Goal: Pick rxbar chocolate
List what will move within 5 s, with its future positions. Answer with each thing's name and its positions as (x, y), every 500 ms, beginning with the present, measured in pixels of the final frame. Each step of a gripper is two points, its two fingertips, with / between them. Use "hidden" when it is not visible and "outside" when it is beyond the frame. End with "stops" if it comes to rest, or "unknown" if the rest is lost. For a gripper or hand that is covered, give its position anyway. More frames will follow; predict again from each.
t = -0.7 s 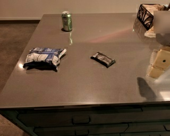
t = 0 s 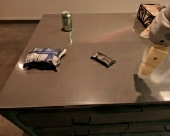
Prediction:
dark chocolate RXBAR: (103, 59) (103, 59) (103, 59) (103, 59) (103, 59) (103, 59) (103, 59) (103, 59) (101, 55) (98, 48) (93, 40)
robot gripper: (142, 76)/(142, 35) (122, 72)/(130, 38) (107, 67)/(119, 41) (101, 68)/(114, 45) (99, 69)/(111, 48) (99, 69)/(111, 52) (102, 67)/(110, 56) (104, 65)/(108, 58) (103, 61)/(107, 54) (100, 54)/(104, 47) (95, 46)/(99, 39)

